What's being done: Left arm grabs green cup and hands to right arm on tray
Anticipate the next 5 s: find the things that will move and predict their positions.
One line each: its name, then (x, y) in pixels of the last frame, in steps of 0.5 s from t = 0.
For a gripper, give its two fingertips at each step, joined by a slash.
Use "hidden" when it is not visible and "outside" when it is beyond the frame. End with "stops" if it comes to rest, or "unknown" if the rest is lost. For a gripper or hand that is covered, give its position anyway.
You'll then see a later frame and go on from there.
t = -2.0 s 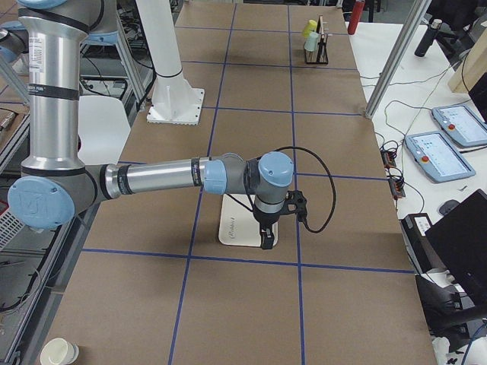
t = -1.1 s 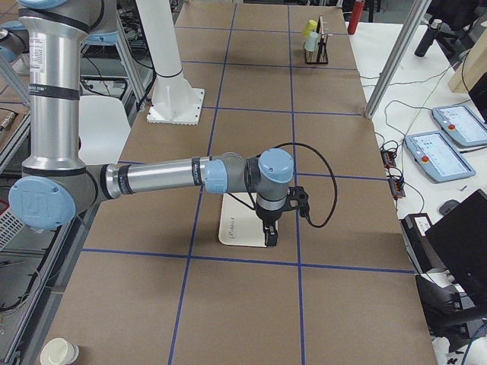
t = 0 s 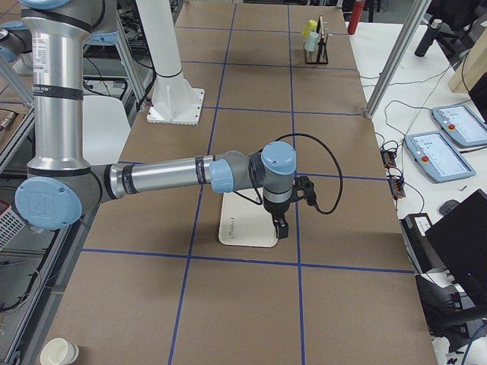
robot's left gripper: outside outside/(286, 0) outside/(298, 3) (308, 3)/(303, 9) (308, 13)/(303, 19) (308, 24)/(305, 30) (309, 28)/(307, 36) (311, 29)/(309, 38) (311, 32)/(309, 41) stops

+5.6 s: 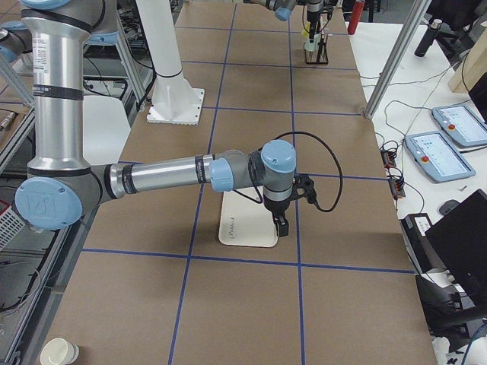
pale green cup: (311, 41) (311, 41) (311, 41) (312, 40) (313, 39) (311, 28) (309, 24) (307, 29) (303, 33) (292, 36) (281, 40)
robot's left gripper: (312, 35)/(310, 44) (312, 36)/(310, 45) (312, 37)/(309, 45) (312, 38)/(310, 44) (314, 34)/(312, 41) (312, 24)/(311, 30) (309, 14)/(308, 21) (308, 18)/(308, 25) (303, 31)/(304, 36) (289, 40)/(291, 43) (277, 39)/(280, 38)
robot's right gripper: (272, 210)/(280, 234) (272, 210)/(280, 234) (272, 210)/(280, 233) (272, 210)/(280, 233) (271, 210)/(280, 234) (271, 210)/(280, 234) (272, 208)/(280, 232) (279, 192)/(285, 216) (286, 172)/(289, 196) (288, 147)/(289, 170) (292, 116)/(291, 140)

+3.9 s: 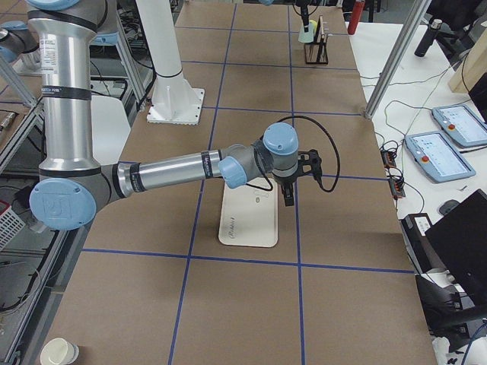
pale green cup: (306, 33) (295, 36) (284, 39) (273, 42) (271, 39) (270, 37) (268, 34) (265, 32) (262, 32) (260, 33) (259, 34)
robot's left gripper: (304, 28)/(305, 33) (293, 39)/(295, 42) (279, 39)/(282, 39) (272, 40)/(275, 38) (269, 41)/(273, 36) (267, 41)/(271, 33) (265, 35)/(269, 26) (262, 32)/(267, 21) (259, 33)/(264, 22) (256, 35)/(261, 24) (253, 36)/(257, 26)
robot's right gripper: (285, 177)/(289, 201) (287, 153)/(289, 176) (291, 124)/(290, 148) (294, 93)/(292, 117) (285, 74)/(284, 97) (273, 59)/(273, 82) (266, 35)/(265, 58) (258, 28)/(256, 49) (256, 22)/(254, 42) (257, 19)/(255, 39) (259, 18)/(257, 37)

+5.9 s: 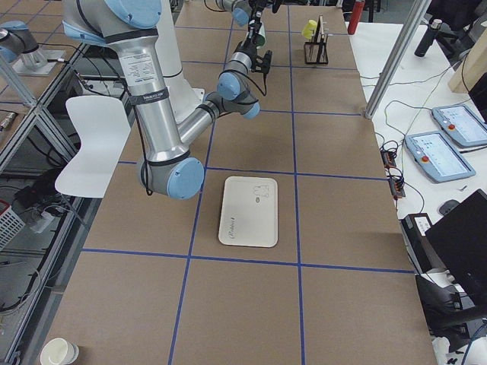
pale green cup: (257, 35) (258, 37) (259, 39) (267, 58) (276, 81) (286, 105) (283, 125) (277, 144) (271, 164) (265, 178) (259, 191)
robot's left gripper: (252, 35)/(256, 25) (251, 34)/(256, 23) (254, 33)/(260, 18) (259, 39)/(265, 26) (273, 46)/(278, 39) (288, 43)/(291, 42) (293, 36)/(294, 39) (295, 26)/(291, 32) (293, 17)/(287, 24) (291, 2)/(286, 9) outside/(277, 0)
robot's right gripper: (260, 24)/(259, 29) (260, 25)/(259, 29) (260, 32)/(260, 33) (270, 46)/(270, 47) (282, 72)/(282, 73) (290, 100)/(289, 101) (286, 119)/(286, 120) (278, 136)/(278, 137) (271, 155)/(271, 156) (264, 174)/(265, 175) (258, 186)/(258, 187)

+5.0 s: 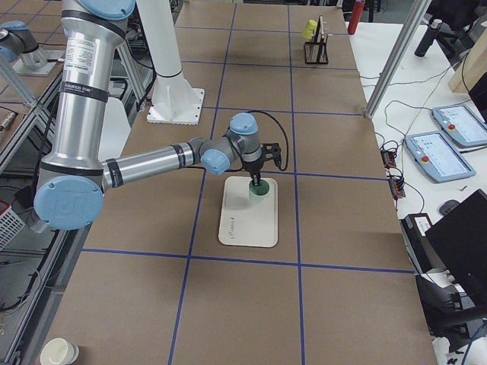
pale green cup: (259, 191) (259, 197) (259, 202) (259, 203) (258, 203) (258, 203) hidden hidden hidden hidden hidden
robot's left gripper: outside/(277, 0) outside outside outside outside outside/(272, 0) outside/(269, 2) outside/(267, 1) outside stops
robot's right gripper: (258, 186)/(258, 187) (261, 194)/(261, 195) (260, 195)/(260, 196) (260, 187)/(259, 199) (260, 181)/(261, 200) (260, 193)/(264, 214) (253, 219)/(259, 243) (243, 239)/(246, 267) (245, 239)/(248, 266) stops

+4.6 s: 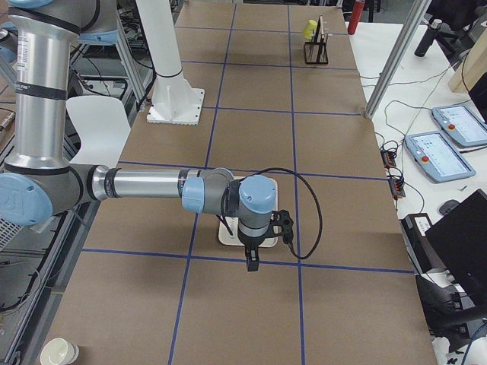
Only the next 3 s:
robot's right gripper: (248, 238)/(251, 265) (248, 238)/(251, 265) (248, 237)/(251, 264) (249, 237)/(252, 264) (250, 234)/(254, 261) (252, 232)/(256, 259) (255, 230)/(259, 256)

